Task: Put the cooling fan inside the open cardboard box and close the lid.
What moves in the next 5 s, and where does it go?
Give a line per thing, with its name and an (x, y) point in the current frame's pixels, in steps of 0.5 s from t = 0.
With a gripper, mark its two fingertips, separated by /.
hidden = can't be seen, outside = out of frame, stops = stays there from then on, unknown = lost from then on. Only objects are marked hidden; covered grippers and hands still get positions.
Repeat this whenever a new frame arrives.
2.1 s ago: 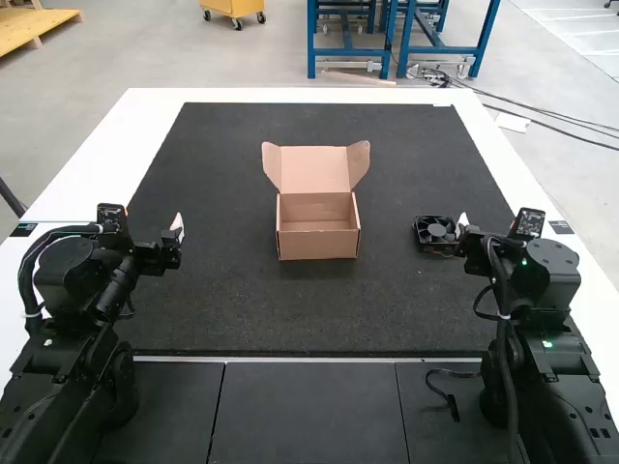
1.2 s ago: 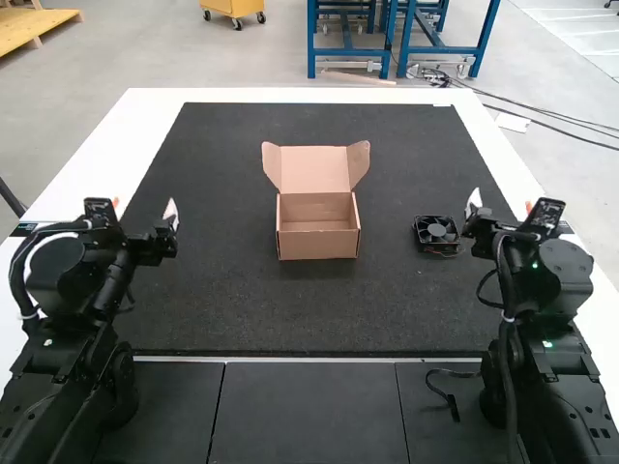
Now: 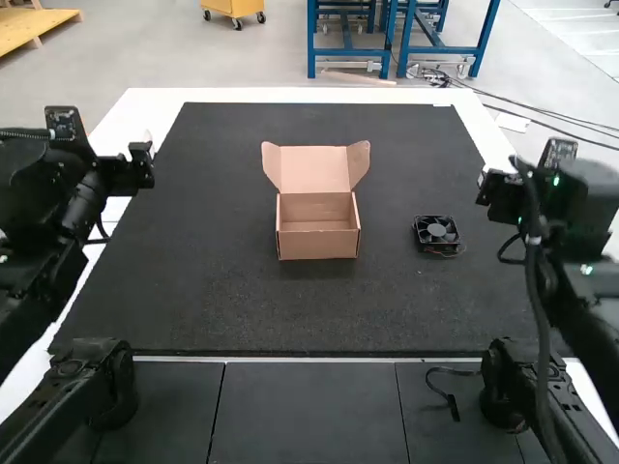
left gripper: (148, 130)/(82, 134) (184, 124)/(126, 116) (238, 135)/(184, 118) (267, 155)/(217, 133) (263, 166)/(216, 141) (261, 169)/(216, 143) (261, 168)/(216, 142) (261, 167)/(216, 141) stops
right gripper: (485, 166)/(542, 174) (480, 141)/(537, 148) (473, 152)/(527, 158) (468, 182)/(519, 186) (472, 201)/(521, 204) (469, 210)/(514, 212) (459, 220)/(502, 222) (456, 224)/(496, 227) (455, 224)/(494, 226) (453, 224)/(491, 226) (452, 233)/(489, 237)

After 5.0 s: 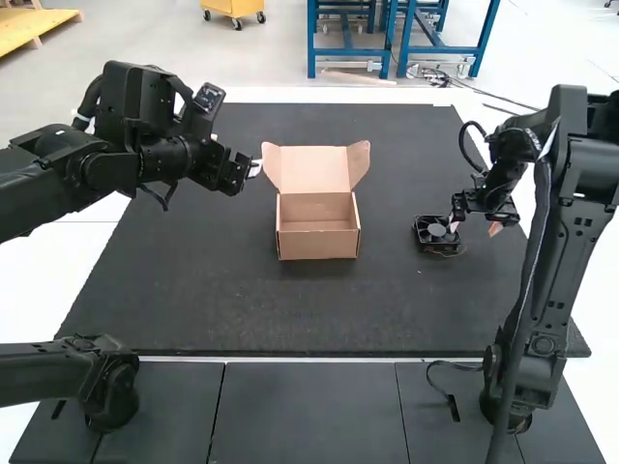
black cooling fan: (437, 234) (437, 234) (438, 234) (443, 229) (446, 201) (445, 202) (407, 198) (370, 193) (337, 190) (327, 190) (316, 190)
left gripper: (261, 163)/(217, 137) (261, 163)/(217, 137) (261, 163)/(217, 137) (261, 164)/(216, 138) (259, 166)/(214, 140) (247, 170)/(200, 144) (241, 179)/(194, 153) (236, 189)/(188, 162) (231, 197)/(184, 170) (231, 200)/(184, 173) (230, 204)/(184, 176)
right gripper: (452, 233)/(489, 237) (452, 234)/(488, 237) (452, 235)/(479, 240) (456, 227)/(461, 229) (462, 201)/(467, 204) (463, 202)/(468, 205) (426, 197)/(431, 200) (389, 192)/(394, 195) (357, 188)/(362, 191) (346, 188)/(350, 190) (334, 188)/(338, 189)

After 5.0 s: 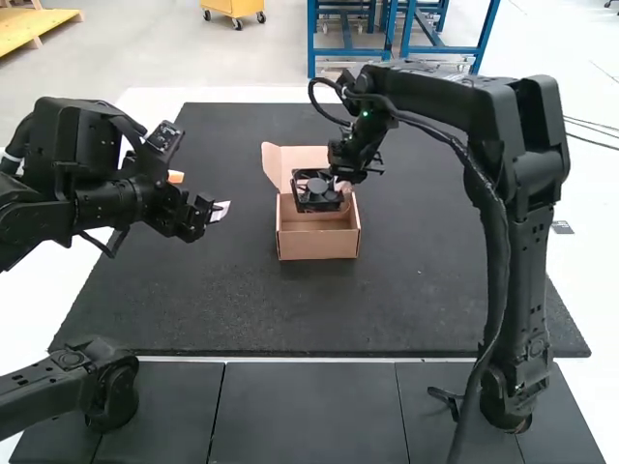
black cooling fan: (316, 190) (316, 198) (317, 209) (317, 218) (315, 228) stops
left gripper: (230, 204)/(184, 176) (231, 204)/(185, 176) (231, 203)/(185, 175) (231, 201)/(185, 173) (232, 197)/(185, 170) (239, 188)/(194, 165) (247, 175)/(215, 161) (249, 164)/(239, 158) (257, 164)/(255, 162) (255, 159)/(254, 157) (256, 156)/(255, 154)
right gripper: (334, 188)/(338, 189) (333, 195)/(337, 198) (332, 206)/(336, 208) (332, 214)/(337, 216) (326, 216)/(339, 217) (322, 186)/(349, 195) (335, 146)/(363, 161) (348, 146)/(360, 152) (353, 154)/(355, 157) (353, 143)/(354, 146) (350, 135)/(351, 138)

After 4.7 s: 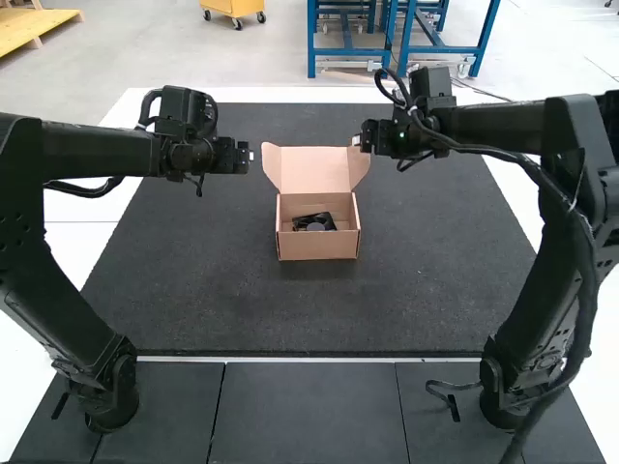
left gripper: (254, 157)/(253, 155) (257, 155)/(256, 153) (261, 154)/(260, 152) (264, 152)/(263, 150) (267, 150)/(266, 149) (270, 149)/(269, 147) (272, 148)/(271, 146) (272, 148)/(271, 146) (273, 149)/(272, 147) (278, 153)/(277, 151) (283, 154)/(282, 152)
right gripper: (353, 139)/(354, 142) (347, 132)/(349, 136) (345, 136)/(347, 140) (347, 141)/(349, 145) (353, 143)/(355, 148) (359, 146)/(361, 151) (362, 147)/(364, 152) (364, 144)/(366, 149) (360, 145)/(362, 150) (357, 146)/(359, 151) (354, 150)/(356, 154)

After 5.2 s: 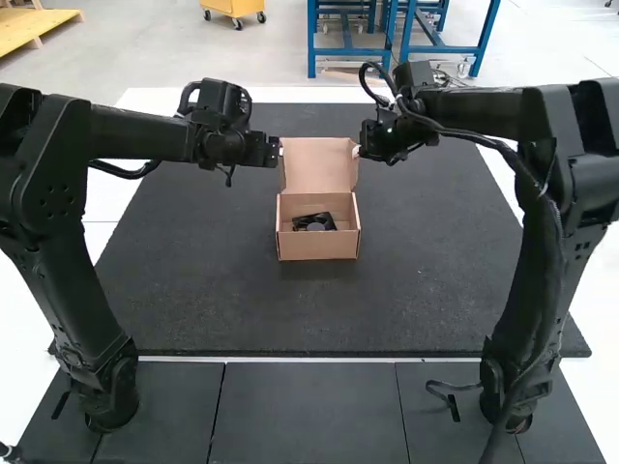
brown cardboard box: (318, 199) (318, 199) (318, 200) (317, 201) (317, 203) (316, 207) (316, 212) stops
left gripper: (283, 153)/(282, 151) (282, 153)/(281, 151) (283, 168)/(282, 166) (286, 175)/(285, 173) (282, 176)/(281, 174) (282, 188)/(281, 186) (282, 197)/(281, 196) (276, 203)/(275, 201) (270, 177)/(269, 175) (281, 145)/(280, 143) (303, 141)/(302, 139)
right gripper: (352, 152)/(354, 156) (352, 158)/(353, 161) (352, 162)/(353, 165) (351, 171)/(352, 174) (350, 180)/(351, 183) (351, 196)/(352, 199) (349, 209)/(350, 212) (349, 212)/(350, 215) (339, 196)/(339, 199) (360, 211)/(361, 214) (363, 184)/(364, 188)

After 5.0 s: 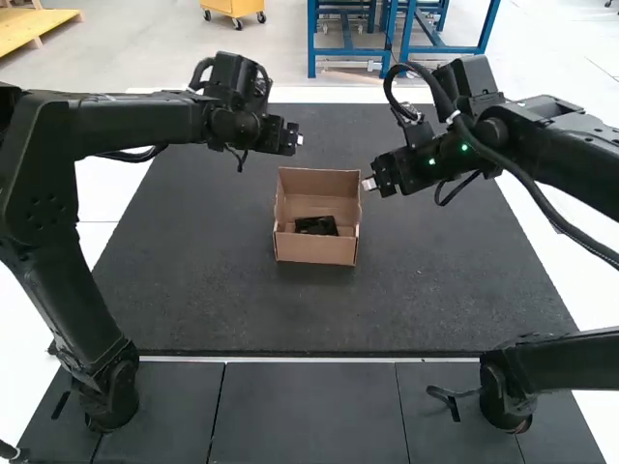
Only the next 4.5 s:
brown cardboard box: (316, 217) (317, 220) (317, 223) (317, 226) stops
left gripper: (303, 141)/(302, 139) (304, 160)/(304, 158) (306, 179)/(306, 177) (307, 196)/(307, 194) (306, 203)/(306, 201) (305, 209)/(305, 208) (303, 216)/(303, 214) (303, 222)/(303, 220) (301, 222)/(301, 220) (298, 197)/(298, 195)
right gripper: (363, 184)/(364, 188) (363, 178)/(364, 182) (363, 173)/(364, 177) (363, 169)/(365, 173) (363, 170)/(365, 174) (363, 171)/(365, 175) (364, 172)/(366, 176) (364, 172)/(366, 176) (363, 170)/(365, 174) (359, 161)/(361, 165)

